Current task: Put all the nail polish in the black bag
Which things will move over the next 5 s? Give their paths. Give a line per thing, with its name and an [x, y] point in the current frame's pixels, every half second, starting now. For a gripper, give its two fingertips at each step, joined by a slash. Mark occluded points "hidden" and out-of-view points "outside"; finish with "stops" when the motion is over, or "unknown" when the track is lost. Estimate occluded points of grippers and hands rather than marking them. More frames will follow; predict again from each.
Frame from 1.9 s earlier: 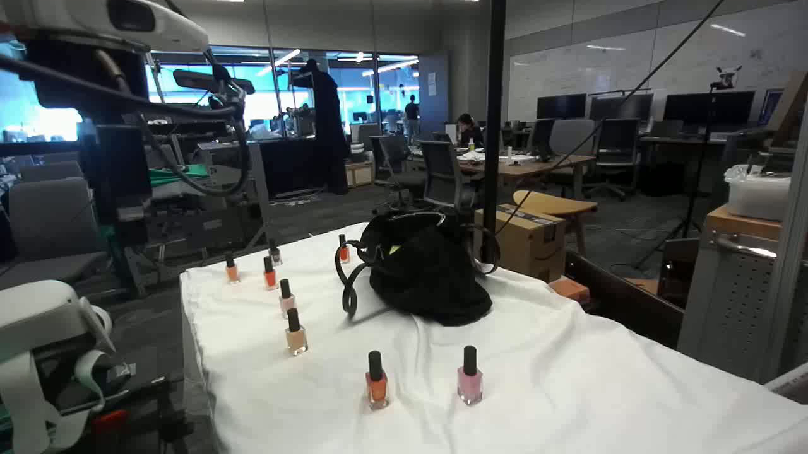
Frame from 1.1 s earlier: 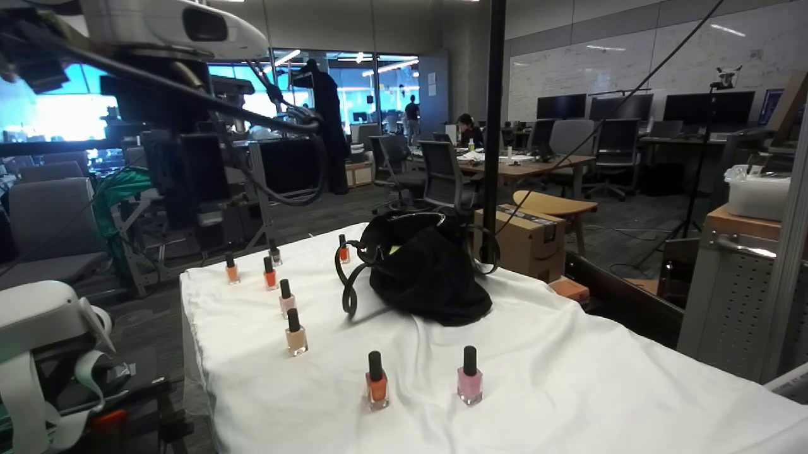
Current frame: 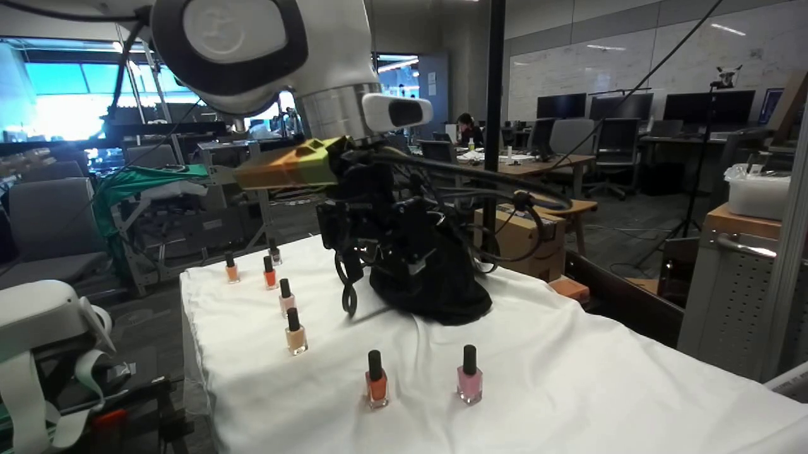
gripper: [414, 290]/[358, 281] [450, 320]/[393, 310] [473, 349]/[420, 328] [479, 370]/[431, 343] [474, 392]/[428, 361] [482, 402]/[437, 369] [498, 394]/[451, 363] [508, 387]/[460, 358] [507, 399]/[460, 368] [509, 399]/[461, 368] [500, 402]/[451, 373]

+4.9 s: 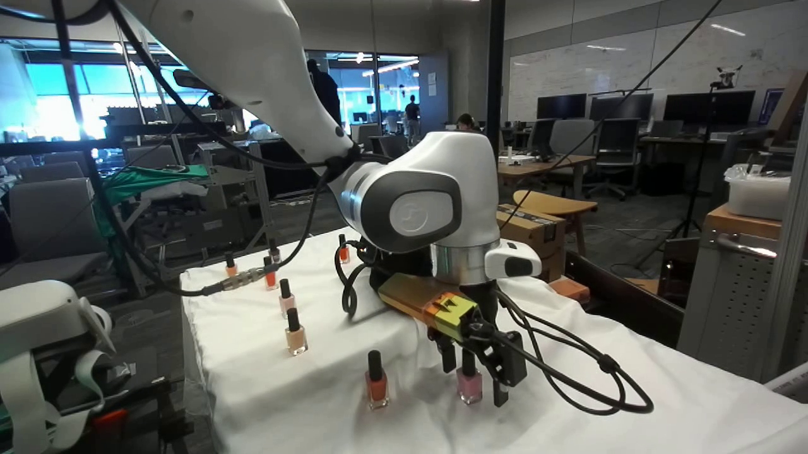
pink nail polish bottle: [470, 376] [470, 376] [470, 376] [453, 351] [436, 326] [409, 284] [369, 226] [354, 206] [369, 209] [390, 221] [408, 232]
gripper: [501, 402]/[452, 373] [498, 402]/[449, 372] [491, 402]/[455, 380] [481, 397]/[461, 384] [464, 379]/[442, 370] [430, 300]/[409, 300] [384, 228]/[366, 233] [366, 209]/[351, 215] [386, 212]/[371, 218] [406, 223]/[391, 228] [421, 222]/[401, 229]

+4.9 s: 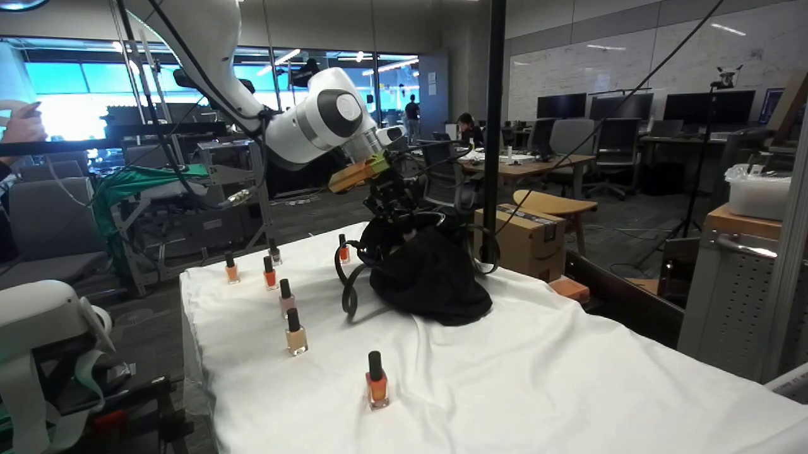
gripper: [419, 223]/[402, 229] [425, 218]/[394, 230] [387, 215]/[354, 226] [325, 216]/[297, 225] [313, 244]/[291, 248] [336, 285]/[316, 278] [355, 323]/[332, 299] [362, 348]/[338, 319] [369, 378]/[346, 344] [385, 400]/[362, 362] [393, 412]/[372, 371]

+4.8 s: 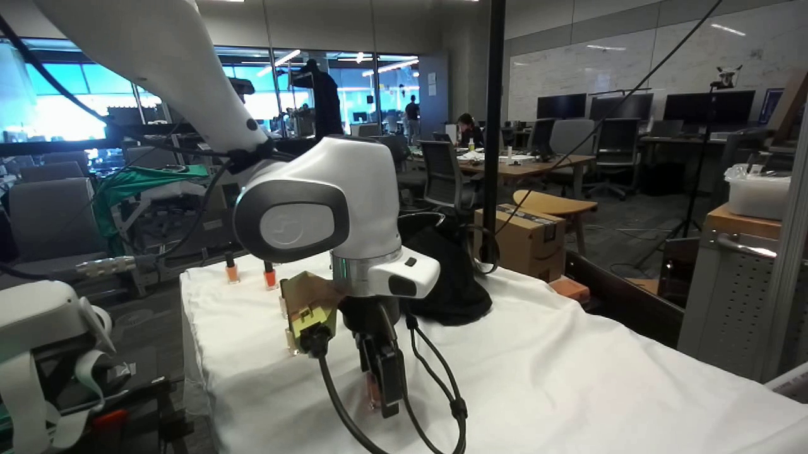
orange nail polish bottle: [376, 380] [376, 380] [376, 380] [375, 376] [357, 326] [354, 247] [357, 211] [373, 209] [393, 215] [409, 218] hidden
gripper: [390, 413]/[368, 372] [395, 412]/[373, 371] [390, 408]/[377, 384] [384, 405]/[374, 388] [370, 353]/[355, 345] [374, 255]/[359, 258] [377, 216]/[363, 221] [389, 213]/[376, 218] [407, 219]/[394, 224] [433, 222]/[417, 228] [451, 221]/[420, 231]

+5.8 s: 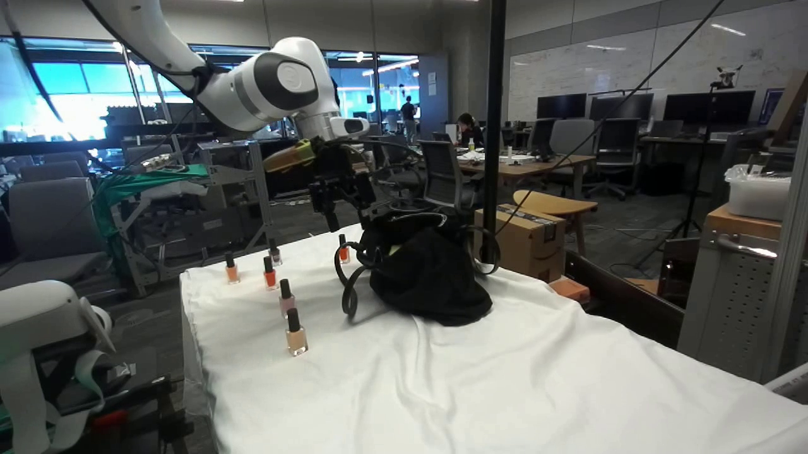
gripper: [368, 227]/[338, 231] [312, 247]/[285, 246] [299, 283]/[275, 277] [309, 308]/[287, 297] [314, 338]/[293, 321] [319, 349]/[297, 330] [323, 348]/[301, 329] [309, 361]/[283, 342] [315, 351]/[287, 335] [323, 323]/[294, 311] [308, 330]/[280, 317]

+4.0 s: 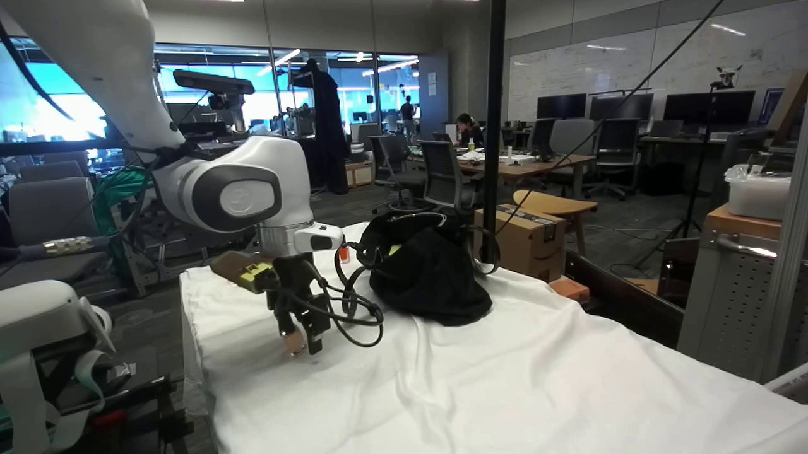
gripper: [315, 351]/[287, 335] [323, 323]/[294, 311] [308, 330]/[280, 317] [306, 334]/[278, 320] [303, 347]/[274, 332] [307, 344]/[277, 331] [314, 331]/[283, 321] [320, 327]/[287, 322] [327, 341]/[293, 336] [328, 342]/[296, 338] [316, 345]/[301, 342]

